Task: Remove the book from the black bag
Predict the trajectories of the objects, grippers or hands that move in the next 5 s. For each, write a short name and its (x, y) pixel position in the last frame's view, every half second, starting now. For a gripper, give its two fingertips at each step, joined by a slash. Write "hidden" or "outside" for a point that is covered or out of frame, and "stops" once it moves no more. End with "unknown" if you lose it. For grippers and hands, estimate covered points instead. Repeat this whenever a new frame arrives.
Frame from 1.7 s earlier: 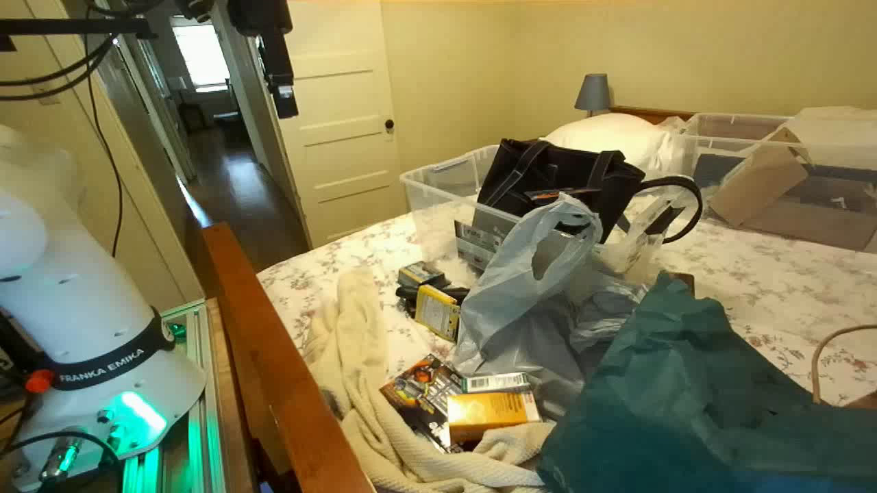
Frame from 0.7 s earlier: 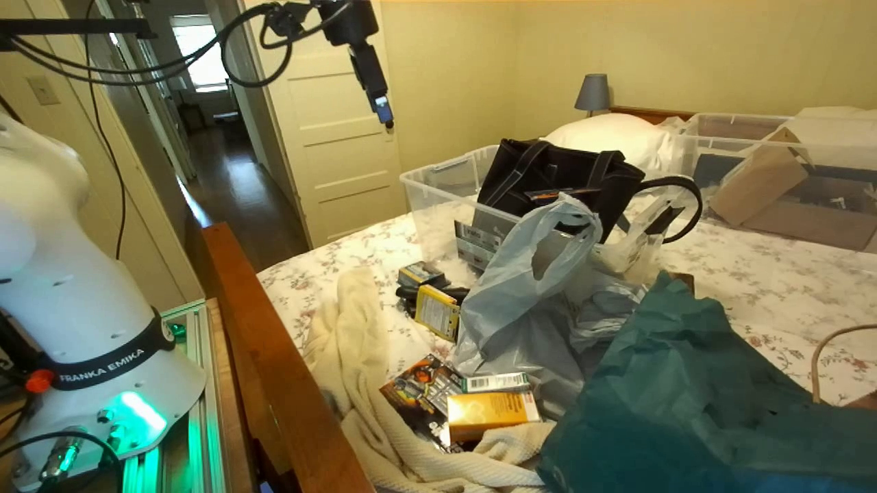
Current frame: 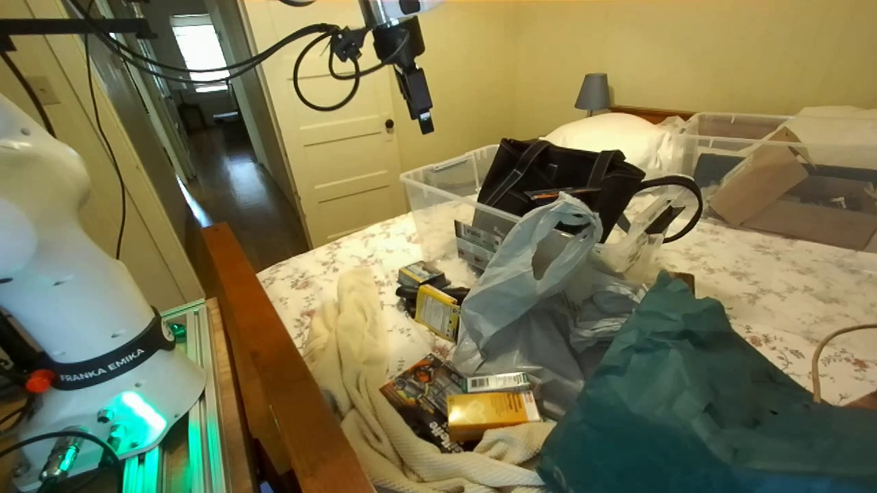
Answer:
gripper: (429, 132)/(419, 119) (448, 159)/(441, 138) (487, 175)/(480, 148) (513, 185)/(505, 157) (520, 196)/(515, 167) (544, 219)/(541, 187) (549, 215)/(547, 181) (553, 217)/(552, 184) (559, 205)/(559, 191) (561, 197)/(561, 186) (562, 184)/(560, 172)

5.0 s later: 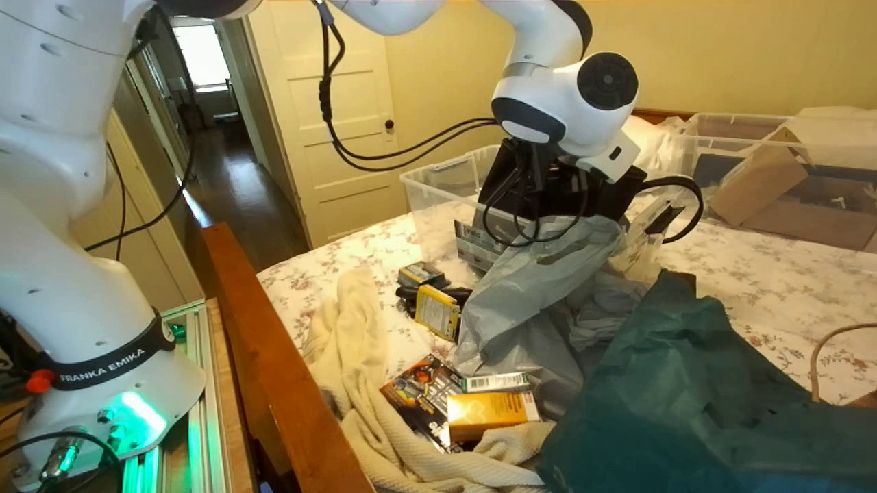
dark blue flat package: hidden (554, 178) (558, 165) (564, 151) (585, 142) (615, 141) (642, 148) (669, 156) (687, 195) (703, 255) (715, 323)
gripper: (562, 184)/(560, 172) (564, 171)/(561, 160) (564, 163)/(560, 152) (565, 161)/(561, 150) (581, 154)/(577, 144) (598, 153)/(597, 141) (599, 156)/(599, 143) (629, 162)/(634, 147) (652, 203)/(663, 187) (656, 225)/(676, 199) (641, 220)/(681, 167)

